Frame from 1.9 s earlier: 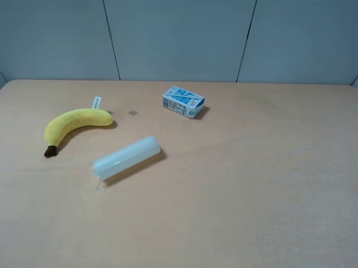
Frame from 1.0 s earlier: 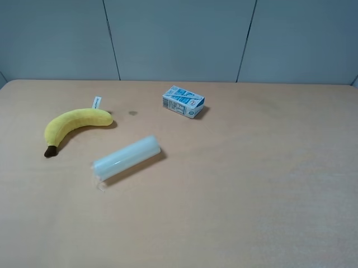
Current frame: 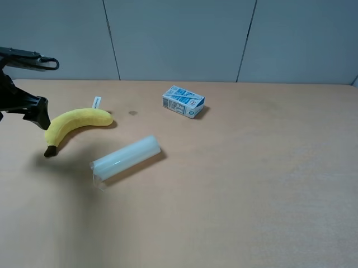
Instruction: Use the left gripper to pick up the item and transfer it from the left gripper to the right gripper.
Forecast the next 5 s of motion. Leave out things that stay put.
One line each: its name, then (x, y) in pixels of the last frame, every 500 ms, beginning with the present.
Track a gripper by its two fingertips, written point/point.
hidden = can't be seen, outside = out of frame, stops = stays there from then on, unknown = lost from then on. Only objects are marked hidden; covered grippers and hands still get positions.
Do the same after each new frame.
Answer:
yellow plush banana: (75, 123) (75, 123) (75, 123) (76, 122) (91, 112) (107, 101) (140, 105) (166, 111) (173, 111) (174, 109) (174, 106)
left gripper: (46, 130)/(0, 121) (68, 136)/(29, 130) (63, 138)/(38, 132) (58, 139)/(47, 134) (69, 128)/(59, 121) (80, 117)/(72, 109) (104, 120)/(101, 110) (122, 127)/(124, 115) (128, 128)/(130, 116) (130, 127)/(132, 115) (131, 125)/(133, 114)
right gripper: outside outside outside outside outside outside outside (334, 126)/(357, 92) (268, 124)/(296, 87) (206, 129)/(234, 97) (187, 135)/(206, 114)

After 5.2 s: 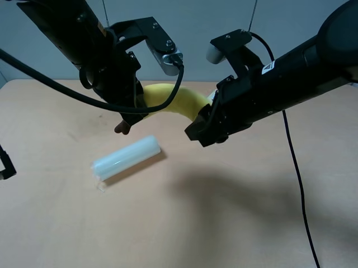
yellow plush banana: (174, 104) (173, 104) (173, 103) (173, 103) (173, 103) (173, 103) (173, 103) (175, 101) (224, 85) (257, 105) (264, 122)
left gripper: (131, 125)/(133, 114) (116, 109)/(115, 90) (100, 93)/(97, 66) (50, 86)/(35, 47) outside outside outside outside outside outside outside
right gripper: (187, 135)/(201, 118) (190, 134)/(201, 118) (194, 133)/(202, 118) (195, 133)/(202, 118) (195, 133)/(202, 118) (195, 133)/(202, 118) (195, 133)/(202, 118) (195, 131)/(201, 116) (236, 110)/(237, 96) (267, 124)/(262, 110) (267, 140)/(268, 122)

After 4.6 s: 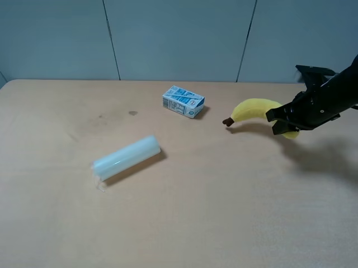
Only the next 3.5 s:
yellow plush banana: (264, 113) (264, 125) (264, 133) stops
right gripper: (274, 132)/(267, 117) (265, 144)/(269, 124) (262, 142)/(272, 120) (279, 122)/(293, 96) (297, 108)/(314, 78) outside outside outside

